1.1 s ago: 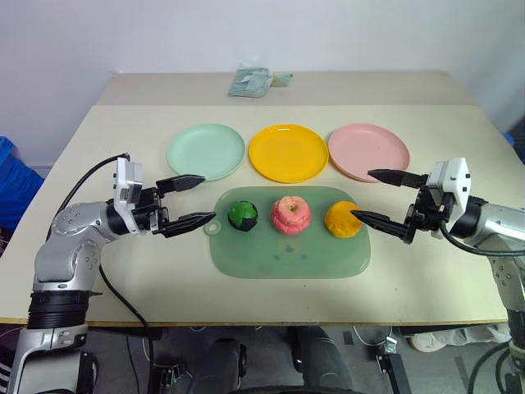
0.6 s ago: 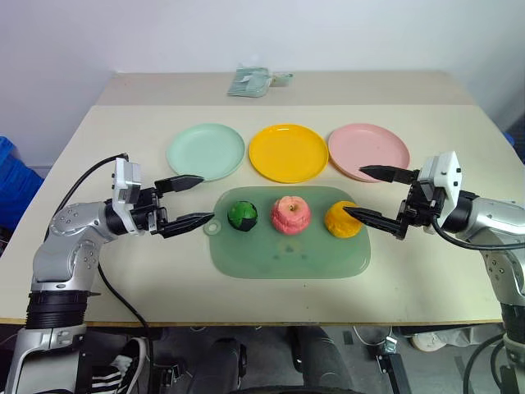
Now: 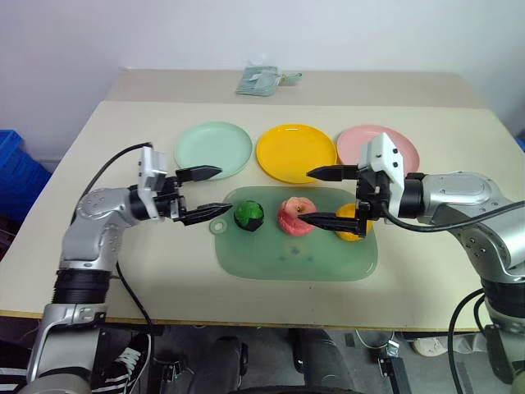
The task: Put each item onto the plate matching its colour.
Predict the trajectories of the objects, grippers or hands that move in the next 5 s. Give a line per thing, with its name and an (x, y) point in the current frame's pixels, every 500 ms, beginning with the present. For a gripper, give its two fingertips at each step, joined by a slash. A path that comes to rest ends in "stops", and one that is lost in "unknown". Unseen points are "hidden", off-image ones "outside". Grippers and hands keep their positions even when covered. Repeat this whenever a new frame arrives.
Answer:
green toy vegetable: (249, 215) (249, 215) (249, 218) (249, 220) (247, 213) (203, 129) (208, 160) (208, 166) (210, 166) (212, 166) (206, 167)
pink apple: (297, 216) (297, 216) (297, 216) (297, 216) (297, 216) (297, 216) (297, 216) (292, 215) (321, 178) (357, 132) (377, 144)
left gripper: (222, 170)/(233, 205) (256, 189)/(265, 222) (261, 196)/(269, 229) (263, 203)/(270, 233) (261, 199)/(267, 221) (195, 120)/(224, 123) (188, 109)/(218, 116) (221, 140)/(235, 167) (222, 155)/(233, 187) (225, 160)/(237, 194) (224, 160)/(237, 192)
right gripper: (306, 174)/(297, 216) (308, 166)/(295, 209) (311, 163)/(297, 204) (312, 160)/(298, 201) (313, 157)/(299, 198) (317, 118)/(290, 146) (315, 124)/(288, 153) (308, 149)/(288, 185) (333, 140)/(314, 169) (368, 111)/(346, 132) (390, 115)/(365, 125)

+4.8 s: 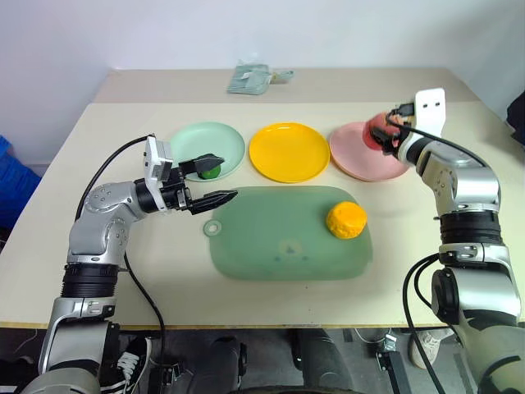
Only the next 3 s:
pink apple: (382, 132) (369, 161) (389, 154) stops
yellow round cake: (346, 220) (340, 217) (345, 218) (320, 173) (307, 163) (294, 153) (290, 150)
left gripper: (225, 160)/(239, 192) (223, 159)/(235, 193) (227, 163)/(236, 201) (223, 165)/(233, 200) (209, 171)/(224, 204) (195, 178)/(216, 208) (197, 184)/(218, 214)
right gripper: (390, 116)/(370, 130) (390, 113)/(358, 117) (353, 196)/(336, 223) (330, 163)/(308, 188) (332, 145)/(311, 173) (335, 128)/(313, 157) (336, 161)/(317, 193)

